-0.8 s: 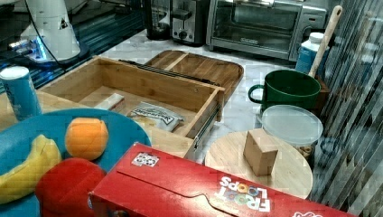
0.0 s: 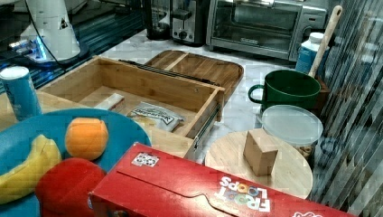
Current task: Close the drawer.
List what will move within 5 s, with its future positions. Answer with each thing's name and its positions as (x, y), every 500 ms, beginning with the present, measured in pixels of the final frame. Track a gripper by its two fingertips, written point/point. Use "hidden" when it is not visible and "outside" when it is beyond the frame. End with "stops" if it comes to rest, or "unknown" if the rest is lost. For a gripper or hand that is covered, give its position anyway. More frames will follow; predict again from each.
wooden drawer with black handle: (136, 101) (136, 101) (136, 101) (136, 101) (136, 101) (133, 104) (118, 119) (102, 135) (91, 147) (86, 152) (86, 152)
robot gripper: outside outside (191, 29)/(194, 30) (183, 45)/(186, 45) (175, 60)/(178, 61) (166, 74)/(169, 76) (151, 86)/(155, 88) (136, 98)/(141, 100) (124, 111)/(128, 112) (120, 116)/(124, 117) (120, 116)/(124, 117)

